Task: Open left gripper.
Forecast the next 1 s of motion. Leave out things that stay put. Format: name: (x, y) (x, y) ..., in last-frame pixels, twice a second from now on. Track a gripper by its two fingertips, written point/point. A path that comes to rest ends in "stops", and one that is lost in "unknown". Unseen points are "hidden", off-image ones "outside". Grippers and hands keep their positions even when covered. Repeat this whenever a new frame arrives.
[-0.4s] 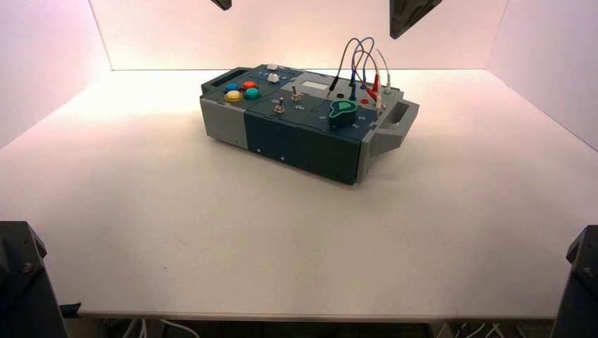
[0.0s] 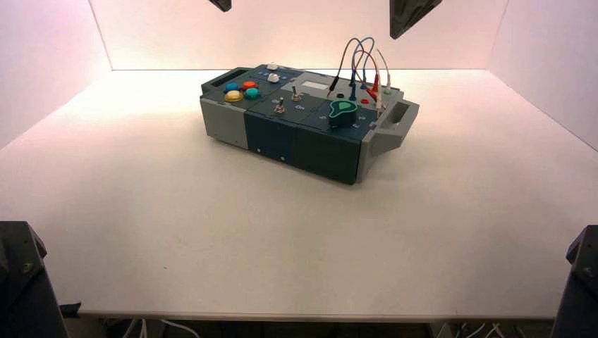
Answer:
left gripper: (225, 11)/(227, 11) (225, 15)/(227, 15) (213, 13)/(242, 12)

